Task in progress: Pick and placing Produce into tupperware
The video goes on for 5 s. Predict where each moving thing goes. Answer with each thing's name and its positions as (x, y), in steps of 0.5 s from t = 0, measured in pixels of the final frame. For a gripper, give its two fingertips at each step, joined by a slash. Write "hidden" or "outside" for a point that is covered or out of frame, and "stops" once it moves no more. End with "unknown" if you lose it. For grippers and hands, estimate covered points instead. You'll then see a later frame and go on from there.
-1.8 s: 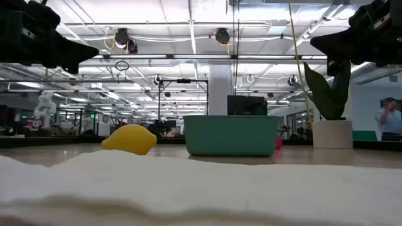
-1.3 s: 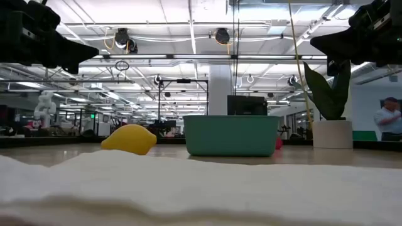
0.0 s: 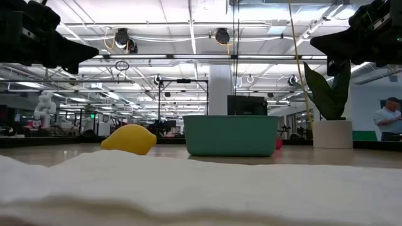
robot's left gripper: (98, 52)/(97, 51) (98, 52)/(97, 51) (98, 52)/(97, 51) (98, 52)/(97, 51) (98, 52)/(97, 51) (98, 52)/(97, 51) (98, 52)/(97, 51) (98, 49)/(97, 49) (98, 48)/(97, 47) (100, 51)/(100, 51) (100, 37)/(100, 37)

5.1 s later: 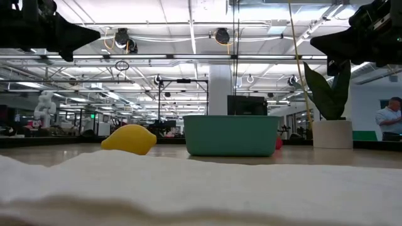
robot's left gripper: (100, 35)/(100, 34) (100, 39)/(100, 39) (102, 21)/(102, 20) (117, 22)/(117, 21) (129, 23)/(129, 22) (141, 40)/(141, 40) (146, 48)/(146, 47) (147, 60)/(147, 60) (153, 59)/(153, 59) (156, 72)/(156, 72) (140, 80)/(139, 80)

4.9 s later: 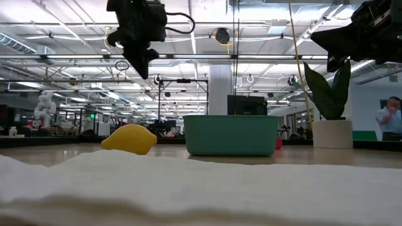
robot's left gripper: (145, 80)/(145, 80) (139, 78)/(139, 77) (139, 80)/(138, 80) (139, 80)/(138, 80) (137, 81)/(133, 79) (140, 82)/(131, 76) (141, 88)/(131, 82) (137, 115)/(118, 112) (138, 127)/(117, 125) (139, 132)/(119, 132) (139, 137)/(119, 138)

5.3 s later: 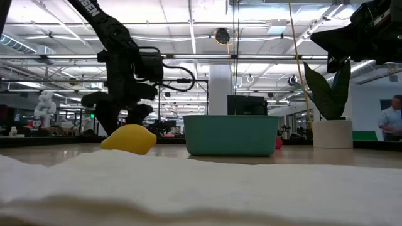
green lime: hidden hidden hidden hidden (133, 123) (146, 104) (153, 89) (154, 83) (153, 77) (151, 51) (153, 38)
robot's left gripper: (136, 145)/(116, 145) (135, 149)/(116, 151) (134, 149)/(119, 151) (132, 147)/(117, 149) (140, 132)/(128, 133) (153, 112)/(143, 112) (163, 93)/(154, 93) (161, 92)/(152, 91) (162, 84)/(154, 83) (159, 60)/(153, 56) (163, 52)/(154, 43)

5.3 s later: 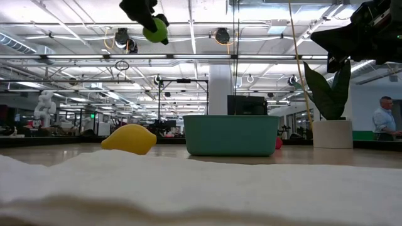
green lime: (155, 30) (166, 20) (187, 27) (212, 24) (220, 36) (219, 47) (216, 61) (217, 76) (221, 72) (225, 81) (218, 99)
robot's left gripper: (167, 42)/(156, 32) (176, 33)/(167, 21) (198, 39)/(193, 26) (226, 33)/(223, 20) (233, 52)/(227, 41) (230, 54)/(223, 43) (225, 70)/(217, 60) (225, 90)/(209, 85) (234, 83)/(218, 75) (241, 93)/(225, 87) (233, 111)/(216, 106)

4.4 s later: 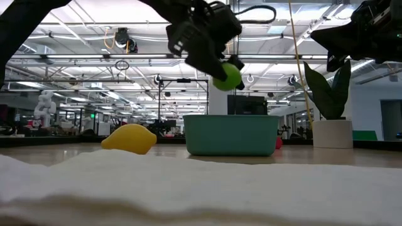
green lime: (226, 77) (219, 98) (213, 104) (209, 109) (214, 107) (214, 107) hidden hidden hidden hidden hidden
teal tupperware container: (231, 136) (231, 136) (231, 136) (231, 136) (231, 136) (230, 136) (224, 135) (218, 135) stops
robot's left gripper: (241, 88)/(225, 81) (233, 108)/(217, 103) (224, 117)/(209, 112) (220, 121)/(206, 116) (228, 117)/(212, 113) (228, 118)/(213, 113) (225, 135)/(209, 132) (220, 149)/(204, 148) (222, 149)/(205, 148) stops

